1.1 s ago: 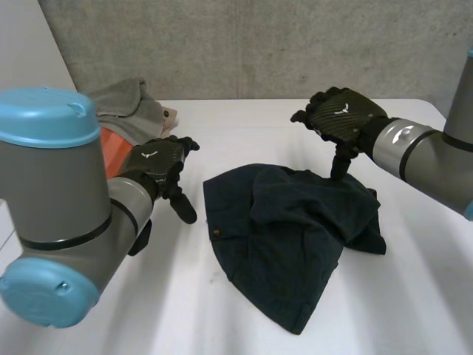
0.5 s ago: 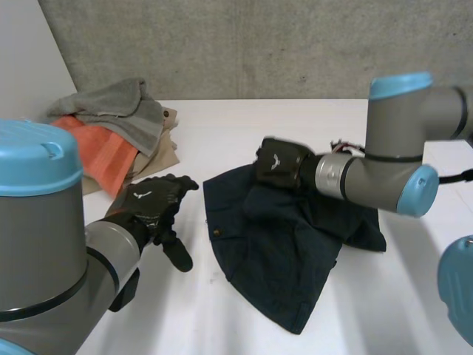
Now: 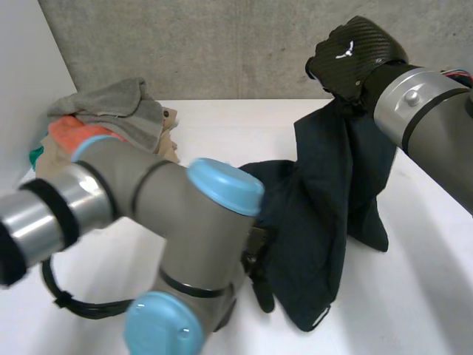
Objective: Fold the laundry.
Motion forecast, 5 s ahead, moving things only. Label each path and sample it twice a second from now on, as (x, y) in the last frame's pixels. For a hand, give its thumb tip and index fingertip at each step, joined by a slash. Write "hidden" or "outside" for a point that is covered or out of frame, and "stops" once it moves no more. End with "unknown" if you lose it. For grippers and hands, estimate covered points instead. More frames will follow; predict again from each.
dark navy shorts: (310, 213) (313, 182) (286, 162) (240, 211) (236, 202) (236, 142) (235, 78) (234, 62) (205, 144) (202, 184) (227, 221)
left robot hand: (268, 308)/(272, 237) (253, 231)/(251, 183) (192, 139)/(193, 109) (166, 198)/(179, 173) (157, 177)/(168, 151) (123, 80)/(136, 60) outside outside (114, 78)/(124, 67) (214, 126)/(227, 107) (233, 222)/(252, 179)
right robot hand: (342, 109)/(314, 78) (374, 99)/(351, 76) (389, 113)/(370, 98) (327, 216)/(308, 195) (332, 199)/(314, 176) (377, 131)/(355, 102) outside outside (336, 192)/(318, 141) (354, 215)/(333, 146) (352, 235)/(321, 177)

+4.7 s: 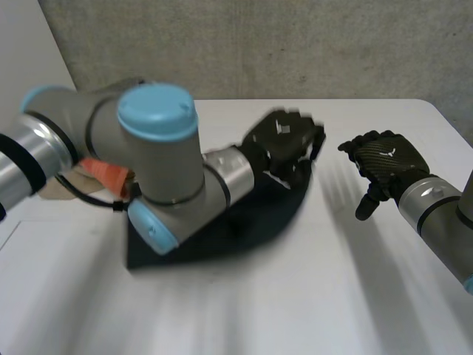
dark navy shorts: (214, 206) (236, 232) (234, 220) (234, 184) (239, 100) (236, 193) (235, 203) (236, 199) (236, 181) (229, 130) (257, 73)
left robot hand: (299, 183)/(313, 157) (189, 247)/(210, 194) (179, 249)/(195, 210) (174, 248)/(186, 222) outside (161, 123)/(170, 96) (157, 153)/(171, 91) (134, 265)/(159, 228) (135, 229)/(154, 201) (101, 87)/(119, 64) outside
right robot hand: (361, 216)/(341, 148) (346, 248)/(308, 196) (335, 230)/(306, 191) (327, 214)/(306, 185) outside (341, 124)/(331, 98) (333, 187)/(320, 131) (321, 286)/(304, 240) (323, 233)/(306, 193) (386, 95)/(370, 67) outside

